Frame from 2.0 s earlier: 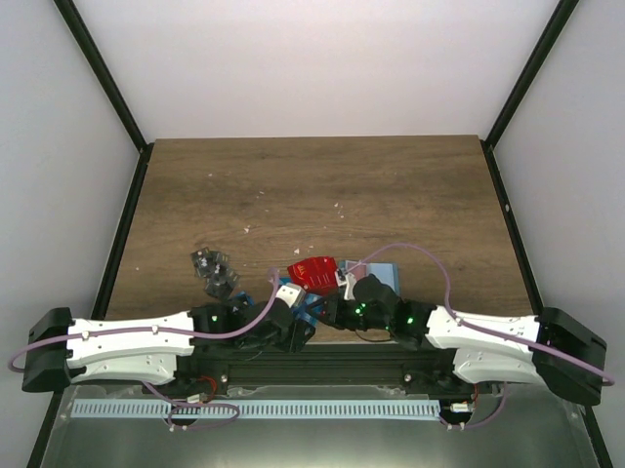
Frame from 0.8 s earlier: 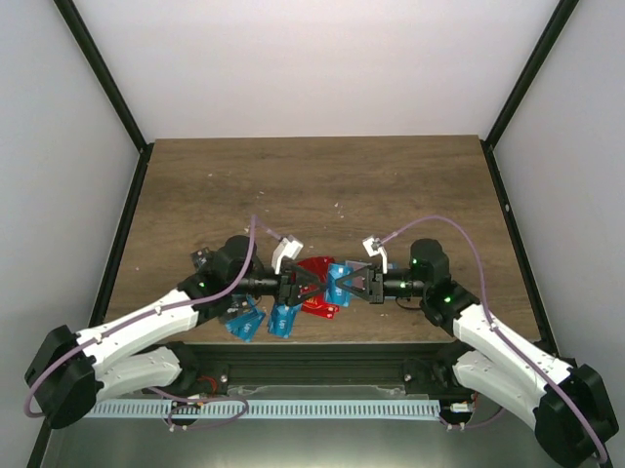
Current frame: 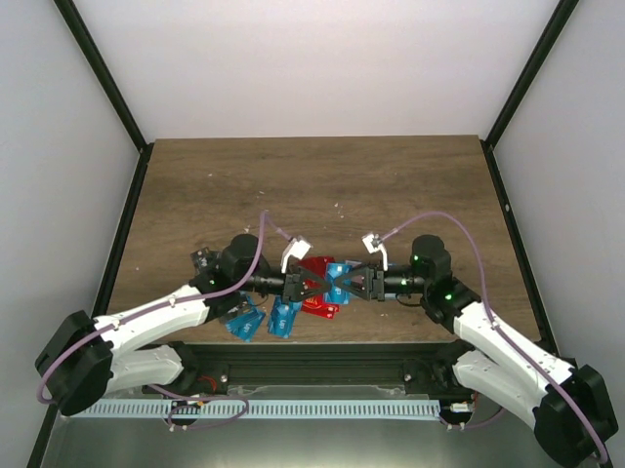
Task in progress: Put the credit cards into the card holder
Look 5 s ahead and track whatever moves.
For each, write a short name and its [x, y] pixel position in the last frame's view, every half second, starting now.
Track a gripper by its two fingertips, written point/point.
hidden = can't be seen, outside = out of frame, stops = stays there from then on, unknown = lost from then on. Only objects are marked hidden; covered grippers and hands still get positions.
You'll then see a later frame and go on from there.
blue credit card: [338, 283] [348, 283] [357, 283] [358, 283] [360, 281] [362, 280] stops
robot's left gripper: [331, 288]/[331, 288] [348, 277]/[348, 277] [354, 285]/[354, 285] [355, 286]/[355, 286] [356, 282]/[356, 282] [359, 280]/[359, 280] [358, 277]/[358, 277] [359, 274]/[359, 274] [361, 276]/[361, 276] [361, 278]/[361, 278] [365, 279]/[365, 279]
robot's right gripper: [335, 281]/[337, 277] [376, 257]/[398, 267] [396, 273]/[412, 284] [393, 275]/[407, 285] [387, 273]/[400, 280] [385, 271]/[397, 278] [383, 272]/[395, 279] [380, 273]/[390, 280] stops

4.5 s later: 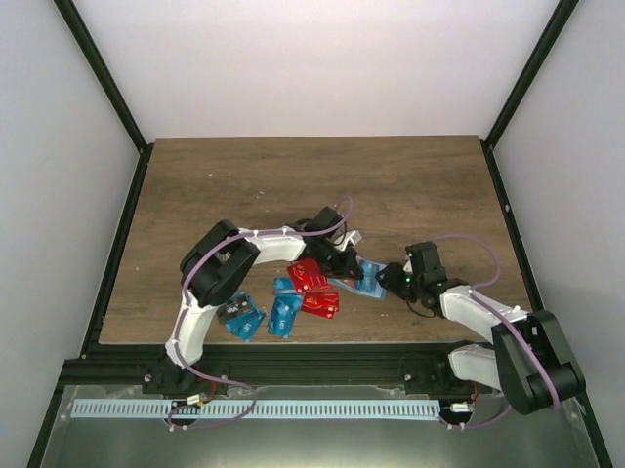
robot's left gripper: [362, 278]/[362, 278] [365, 279]/[365, 279] [365, 279]/[366, 279] [358, 282]/[371, 283] [349, 276]/[365, 279] [355, 277]/[355, 277] stops

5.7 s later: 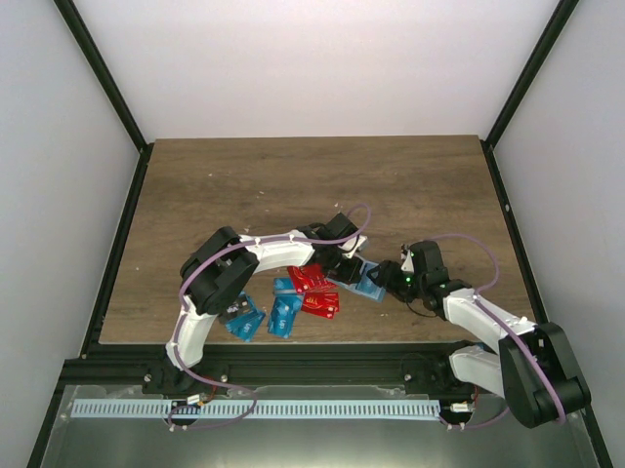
blue credit card: [364, 283] [364, 283] [364, 283] [364, 283] [372, 284] [375, 284] [377, 285] hidden hidden hidden hidden
light blue card holder: [356, 277] [356, 277] [356, 277] [357, 277] [365, 279] stops
robot's left gripper: [358, 280]/[358, 280] [358, 280]/[358, 280] [358, 280]/[358, 280] [359, 280]/[359, 280] [367, 285]/[367, 285] [369, 286]/[369, 286] [354, 271]/[354, 271] [295, 279]/[308, 281] [271, 306]/[297, 313] [266, 322]/[295, 332] [266, 327]/[292, 337]
robot's right gripper: [368, 273]/[382, 282] [368, 274]/[382, 283] [367, 273]/[380, 282] [367, 270]/[380, 279] [369, 271]/[383, 280] [371, 272]/[386, 281] [359, 267]/[374, 275] [324, 260]/[339, 265] [334, 270]/[350, 276] [342, 278]/[358, 284] [343, 279]/[359, 285]

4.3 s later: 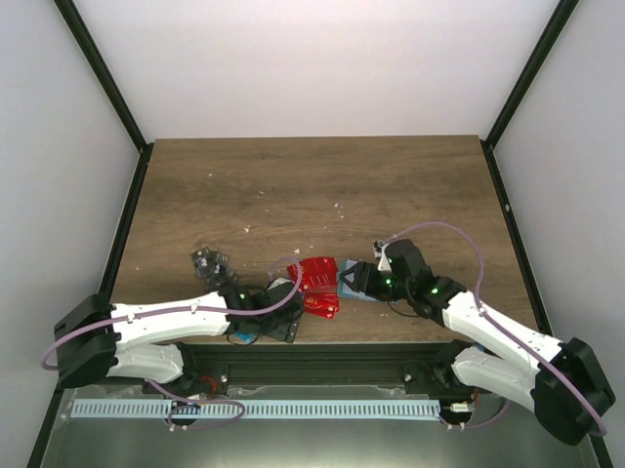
blue credit card: hidden hidden hidden hidden [295, 309] [298, 311] [313, 303] [332, 291] [343, 285] [354, 283] [372, 277]
robot's left gripper: [265, 318]/[295, 328] [262, 328]/[290, 338] [268, 327]/[291, 336] [270, 330]/[290, 338] [267, 333]/[286, 340] [272, 334]/[291, 341] [296, 319]/[315, 325] [319, 305]/[337, 311] [329, 300]/[347, 306] [331, 298]/[351, 305] [332, 282]/[350, 288]
robot's right gripper: [341, 276]/[356, 282] [343, 279]/[359, 285] [343, 279]/[359, 285] [344, 279]/[359, 285] [345, 280]/[360, 286] [343, 279]/[358, 286] [339, 276]/[351, 282] [341, 283]/[351, 288] [344, 288]/[348, 291] [348, 289]/[348, 289] [374, 276]/[374, 276]

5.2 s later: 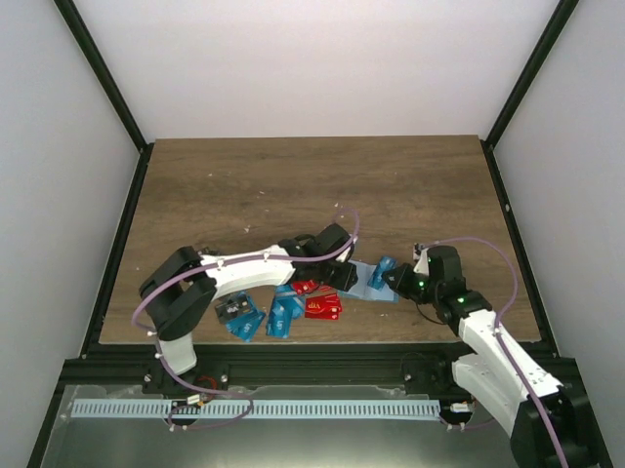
blue credit card: [382, 272] [381, 277] [379, 279] [376, 279] [372, 281] [367, 285] [362, 285] [359, 286] [358, 287] [358, 288] [353, 287]
robot's right gripper: [384, 274]/[384, 274] [383, 281]/[383, 281] [380, 279]/[381, 279] [379, 280]/[379, 280] [375, 283]/[375, 283] [371, 286]/[371, 286] [366, 285]/[366, 285] [364, 285]/[368, 288] [369, 283]/[375, 287] [367, 289]/[370, 290] [360, 289]/[361, 289]

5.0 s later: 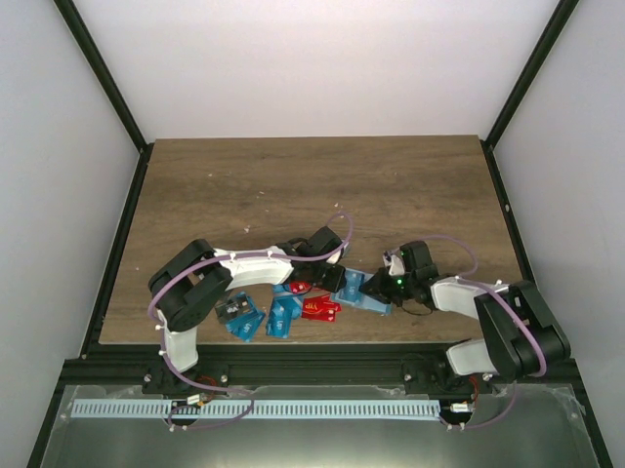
robot's left gripper: [340, 283]/[345, 284] [336, 284]/[343, 286] [325, 276]/[342, 281] [269, 302]/[297, 309] [281, 302]/[305, 310] [256, 322]/[284, 328] [263, 326]/[291, 332] [265, 330]/[292, 337] [267, 336]/[290, 341] [261, 335]/[289, 340] [269, 330]/[293, 335]
robot's right gripper: [360, 289]/[361, 289] [356, 288]/[357, 289] [359, 278]/[362, 280] [360, 276]/[365, 278] [337, 301]/[345, 302] [337, 300]/[346, 301] stops

